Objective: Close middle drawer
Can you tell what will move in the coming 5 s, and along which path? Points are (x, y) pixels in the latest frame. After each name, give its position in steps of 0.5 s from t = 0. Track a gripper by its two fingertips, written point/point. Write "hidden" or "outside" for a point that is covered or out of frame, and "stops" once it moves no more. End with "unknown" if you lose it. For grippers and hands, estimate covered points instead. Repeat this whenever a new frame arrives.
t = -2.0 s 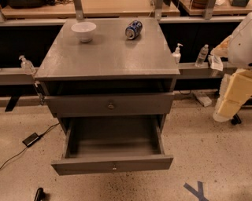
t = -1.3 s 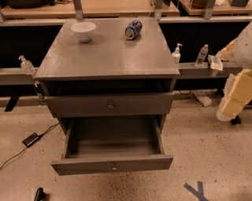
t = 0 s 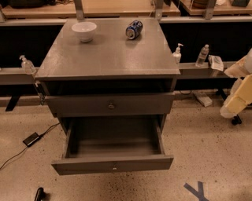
robot gripper: (225, 114)/(226, 72) (227, 112)/(231, 75) (228, 111)/(232, 76) (227, 109)/(233, 79) (226, 109)/(232, 80) (214, 110)/(228, 83) (185, 119)/(213, 90) (172, 132)/(200, 106) (158, 145)/(186, 121) (148, 153)/(177, 133) (144, 151)/(176, 135)

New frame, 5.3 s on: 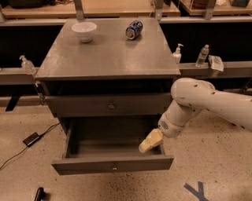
robot gripper: (141, 150)/(175, 136) (136, 150)/(172, 143) (132, 150)/(168, 149) (129, 154)/(164, 155) (127, 156)/(163, 161) (126, 158)/(162, 164) (125, 163)/(163, 169) (134, 170)/(155, 174) (146, 175)/(148, 175) (151, 172)/(154, 172) (154, 168)/(157, 169)

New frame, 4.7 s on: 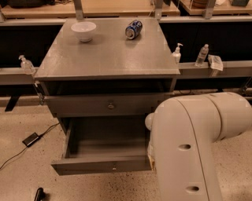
grey wooden drawer: (113, 146) (113, 145) (113, 144) (113, 143) (113, 141) (113, 138) (113, 137) (113, 136) (113, 135) (113, 134) (113, 132)
robot gripper: (153, 171)/(156, 171) (154, 168)/(157, 169) (153, 167)/(155, 167) (151, 164)/(154, 164) (150, 160)/(152, 161) (148, 155)/(151, 156) (147, 154)/(150, 154) (146, 152)/(149, 152) (145, 150)/(148, 150) (144, 148)/(147, 148) (143, 145)/(146, 146)

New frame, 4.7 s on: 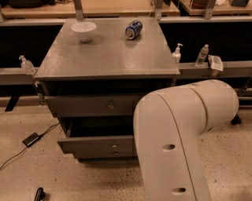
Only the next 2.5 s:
grey wooden drawer: (113, 134) (113, 132) (113, 130) (113, 128) stops
robot gripper: (144, 148)/(147, 148) (143, 144)/(145, 145) (141, 140)/(144, 141) (140, 137)/(142, 138) stops

